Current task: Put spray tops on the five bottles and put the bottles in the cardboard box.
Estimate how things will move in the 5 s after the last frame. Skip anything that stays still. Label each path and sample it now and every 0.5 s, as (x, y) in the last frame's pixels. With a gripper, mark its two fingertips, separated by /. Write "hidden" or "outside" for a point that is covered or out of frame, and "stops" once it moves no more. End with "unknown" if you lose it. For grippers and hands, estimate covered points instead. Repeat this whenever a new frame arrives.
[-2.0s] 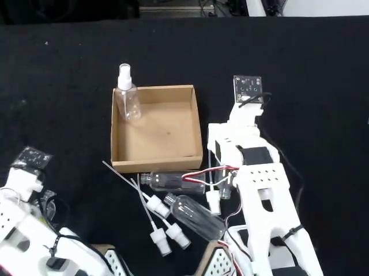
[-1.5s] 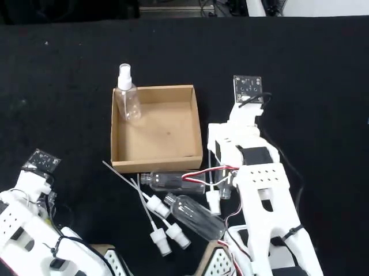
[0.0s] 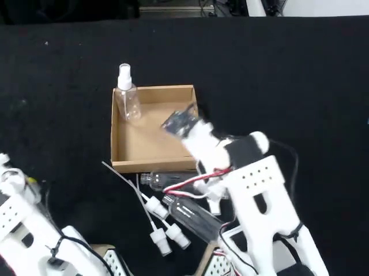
clear plastic bottle: (31, 194) (43, 186) (54, 178) (61, 173) (61, 173) (61, 173) (60, 174) stops
white spray top with tube: (213, 193) (213, 193) (212, 193) (212, 193) (211, 193) (210, 193) (225, 186) (240, 179) (253, 174) hidden hidden
clear plastic bottle: (223, 168) (221, 166) (219, 164) (219, 163) (221, 162) stops
left gripper: (21, 192)/(36, 181) (32, 179)/(47, 167) (42, 166)/(57, 153) (49, 158)/(64, 144) (49, 158)/(64, 144) (49, 158)/(64, 144) (47, 158)/(62, 145) (46, 158)/(61, 146) stops
right gripper: (206, 198)/(226, 190) (206, 200)/(225, 192) (206, 202)/(223, 194) (206, 203)/(222, 195) (206, 203)/(221, 195) (205, 203)/(219, 195) (223, 197)/(236, 189) (240, 191)/(252, 183) (259, 186)/(271, 178) (284, 184)/(297, 180) (304, 182)/(317, 180)

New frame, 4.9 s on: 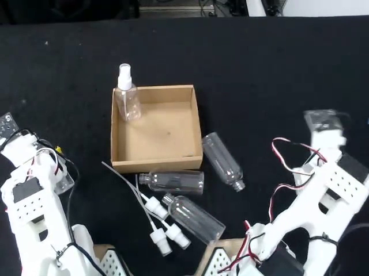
clear plastic bottle: (58, 175) (58, 175) (58, 175) (58, 175) (58, 175) (58, 175) (58, 175) (58, 175) (56, 164) (52, 145) (80, 135)
white spray top with tube: hidden (310, 178) (311, 178) (309, 179) (308, 181) (307, 185) (305, 188) (303, 190) (270, 162) (221, 111) (162, 74)
left gripper: (44, 159)/(59, 147) (44, 159)/(59, 147) (44, 159)/(59, 147) (44, 159)/(59, 147) (44, 159)/(59, 147) (44, 159)/(59, 147) (44, 159)/(59, 147) (44, 159)/(59, 147) (43, 154)/(62, 142) (41, 146)/(67, 134) (68, 137)/(96, 130)
right gripper: (304, 182)/(318, 181) (303, 184)/(311, 178) (308, 187)/(305, 176) (307, 186)/(305, 175) (307, 188)/(303, 178) (306, 192)/(302, 182) (303, 193)/(302, 183) (300, 195)/(303, 184) (265, 167)/(274, 156) (213, 114)/(228, 104) (146, 73)/(168, 64)

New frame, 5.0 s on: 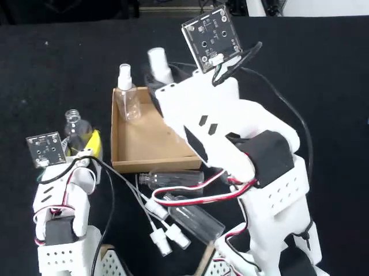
clear plastic bottle: (80, 135) (88, 118) (133, 125) (135, 125) stops
white spray top with tube: (162, 74) (148, 56) (147, 53) (144, 48) (140, 53) (138, 55) (141, 52) (127, 67) (132, 57) (134, 69) (134, 94)
left gripper: (68, 137)/(96, 130) (77, 116)/(105, 111) (123, 118)/(151, 122) (125, 117)/(153, 123) stops
right gripper: (146, 73)/(168, 64) (131, 54)/(155, 41) (131, 48)/(157, 41) (129, 41)/(155, 34) (125, 47)/(150, 37) (123, 49)/(146, 39) (126, 45)/(152, 36) (111, 61)/(133, 51) (115, 51)/(139, 40) (120, 64)/(142, 53) (157, 84)/(174, 72)

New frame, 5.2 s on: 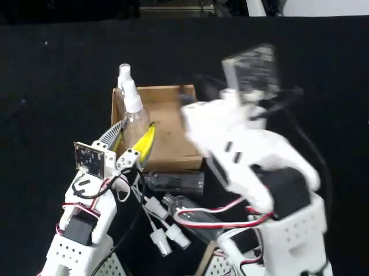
clear plastic bottle: (136, 126) (112, 121) (66, 131) (20, 140) (2, 145) (4, 146) (5, 148) (2, 145) (2, 145) (6, 144) (10, 141)
white spray top with tube: (134, 103) (106, 95) hidden hidden hidden hidden hidden hidden hidden hidden hidden
left gripper: (127, 118)/(155, 124) (103, 110)/(130, 112) (60, 122)/(78, 117) (17, 135)/(26, 122) (0, 142)/(7, 127) (0, 145)/(10, 131) (0, 148)/(13, 135) (0, 143)/(7, 129) (0, 143)/(7, 129) (0, 140)/(11, 125) (0, 136)/(17, 120)
right gripper: (181, 88)/(196, 76) (216, 131)/(224, 128) (215, 133)/(224, 131) (215, 136)/(223, 133) stops

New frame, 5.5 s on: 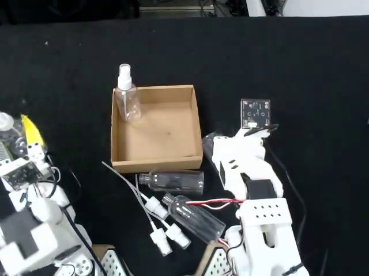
clear plastic bottle: (15, 139) (53, 130) (91, 121) (122, 115) (127, 118) (132, 117) (131, 117) (130, 117) (132, 120) (133, 123) (134, 125)
white spray top with tube: (5, 124) (45, 115) (85, 106) (119, 99) (126, 100) (131, 98) (129, 98) (127, 98) (128, 103) (129, 108) (130, 112)
left gripper: (0, 132)/(22, 115) (39, 120)/(65, 110) (79, 107)/(107, 104) (111, 97)/(141, 101) (117, 100)/(146, 105) (121, 98)/(148, 102) (120, 99)/(147, 101) (119, 99)/(146, 101) (120, 102)/(151, 105) (121, 105)/(156, 109) (121, 107)/(159, 113)

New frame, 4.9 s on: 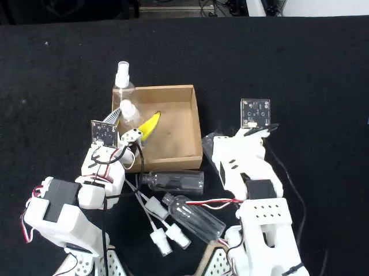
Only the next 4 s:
left gripper: (122, 107)/(160, 112) (119, 108)/(158, 114) (112, 112)/(150, 118) (85, 127)/(113, 129) (57, 143)/(76, 139) (45, 147)/(57, 141) (42, 144)/(51, 138) stops
right gripper: (214, 136)/(222, 134) (214, 136)/(222, 134) (214, 136)/(222, 134) (216, 135)/(224, 133) (217, 134)/(226, 132) (200, 136)/(209, 133) (171, 140)/(179, 137) (154, 138)/(162, 134) (147, 127)/(156, 123)

